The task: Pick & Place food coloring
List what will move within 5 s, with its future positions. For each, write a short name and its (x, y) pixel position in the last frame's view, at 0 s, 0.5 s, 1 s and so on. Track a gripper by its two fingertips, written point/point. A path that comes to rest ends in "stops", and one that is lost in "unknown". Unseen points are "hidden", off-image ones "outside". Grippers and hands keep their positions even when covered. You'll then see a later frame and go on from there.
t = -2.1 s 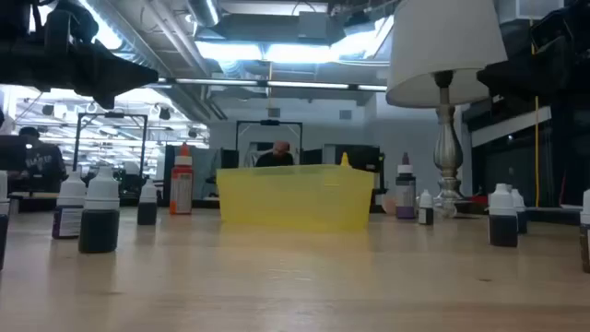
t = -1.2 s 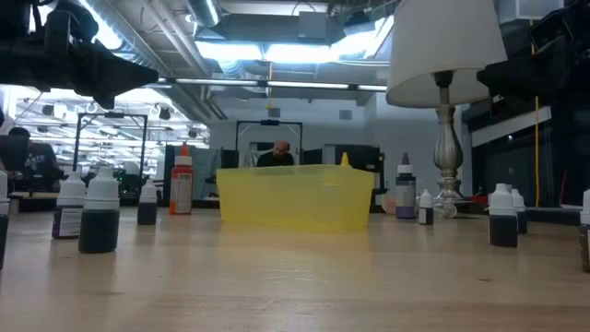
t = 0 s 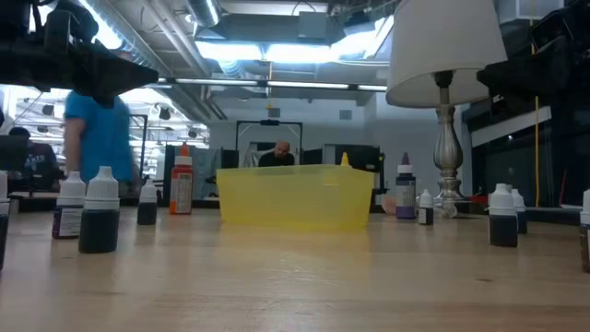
robot's right gripper: (484, 73)/(476, 78) (484, 73)/(476, 78) (484, 73)/(477, 78) (484, 73)/(476, 78) (484, 73)/(476, 78) (483, 67)/(476, 72) (483, 35)/(476, 42) outside/(467, 3) outside outside outside

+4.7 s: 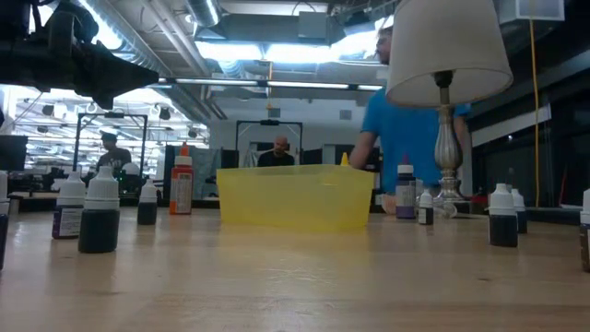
robot's right gripper: outside outside/(288, 10) (266, 55)/(283, 65) (271, 109)/(289, 115) (265, 158)/(284, 162) (267, 189)/(286, 191) (270, 198)/(289, 199) (272, 199)/(287, 200) (278, 199)/(283, 199) (281, 185)/(285, 185) (287, 134)/(291, 135)

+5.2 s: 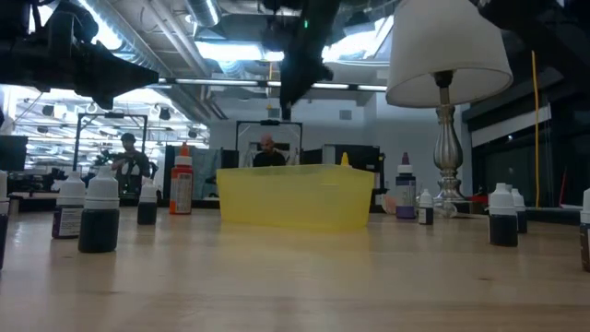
small dark food coloring bottle with white cap: (287, 107) (289, 66) (295, 83) (306, 121) (315, 158) (324, 185) (316, 190) (313, 196) (312, 204) stops
robot's right gripper: (283, 104)/(287, 106) (286, 59)/(289, 62) (293, 77)/(294, 80) (305, 123)/(307, 125) (312, 148)/(315, 149) (319, 182)/(322, 182) (307, 185)/(310, 185) (308, 193)/(311, 192) (304, 198)/(308, 198) (304, 199)/(310, 198) (301, 160)/(308, 162)

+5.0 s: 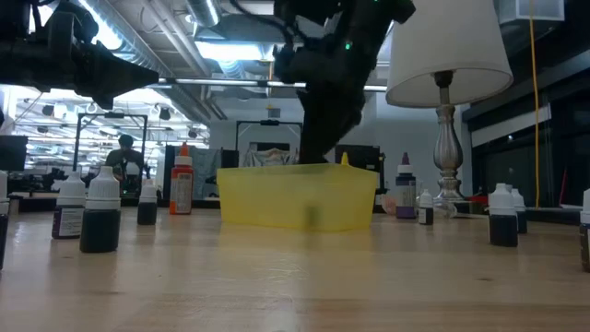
small dark food coloring bottle with white cap: (426, 208) (426, 208) (426, 208) (426, 208) (426, 208) (426, 208) (426, 208) (421, 208) (425, 185) (390, 121) (333, 110)
robot's right gripper: (301, 160)/(308, 162) (322, 119)/(333, 124) (369, 131)/(391, 135) (410, 168)/(434, 169) (407, 197)/(431, 196) (413, 208)/(434, 207) (415, 207)/(427, 206) (414, 205)/(419, 205) (419, 183)/(422, 182) (385, 118)/(387, 119) (325, 99)/(327, 101)

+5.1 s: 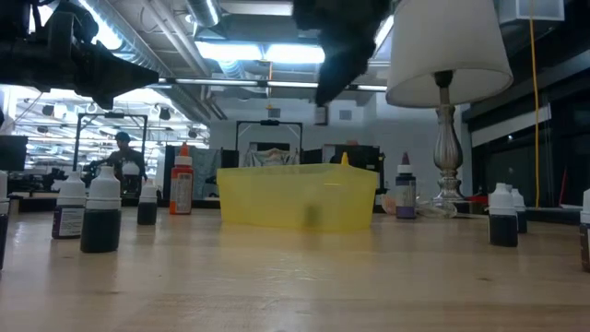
small dark food coloring bottle with white cap: (322, 108) (314, 137) (306, 166) (298, 196) (299, 199) (301, 202) (301, 205) stops
robot's right gripper: (316, 104)/(318, 106) (287, 133)/(288, 134) (284, 166)/(285, 165) (291, 188)/(291, 187) (292, 193)/(292, 191) (292, 193)/(292, 191) (282, 166)/(283, 166) (282, 126)/(288, 128) (340, 118)/(355, 126) (440, 159)/(458, 161) (489, 196)/(514, 193)

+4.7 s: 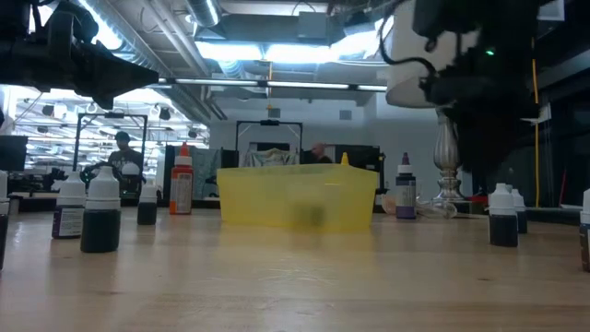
small dark food coloring bottle with white cap: (516, 213) (516, 213) (516, 213) (516, 213) (513, 199) (485, 145) (413, 97) (344, 117) (290, 152) (281, 178) (279, 195)
robot's right gripper: (466, 173)/(488, 173) (481, 200)/(507, 200) (494, 216)/(520, 215) (501, 216)/(517, 216) (507, 212)/(512, 212) (479, 148)/(481, 149) (414, 96)/(415, 99) (323, 103)/(324, 105) (288, 155)/(290, 155) (274, 179)/(276, 178) (277, 198)/(279, 196)

